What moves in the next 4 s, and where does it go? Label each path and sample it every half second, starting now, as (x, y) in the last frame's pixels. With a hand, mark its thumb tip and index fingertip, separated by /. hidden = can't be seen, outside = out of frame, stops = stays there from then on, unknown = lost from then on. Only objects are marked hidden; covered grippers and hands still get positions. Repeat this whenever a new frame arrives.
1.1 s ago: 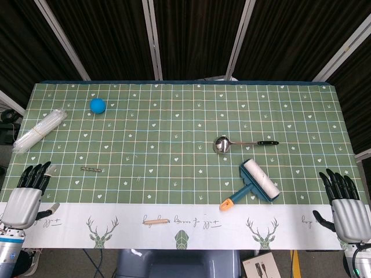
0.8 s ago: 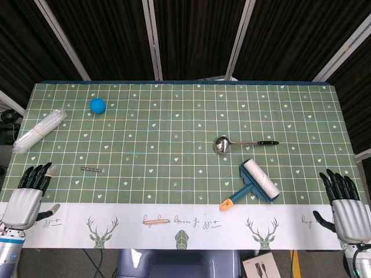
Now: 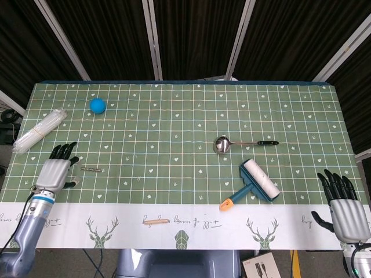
metal drill bit: (91, 170) (91, 170) (91, 170) (91, 170) (91, 170) (96, 168) (115, 166) (133, 167) (136, 171)
left robot hand: (78, 180)/(81, 158) (91, 177)/(94, 161) (97, 176)/(99, 163) (100, 174)/(101, 167) (101, 172)/(101, 168) (104, 170)/(105, 167) (121, 167)/(121, 164) (135, 169)/(135, 165) (138, 173)/(137, 169)

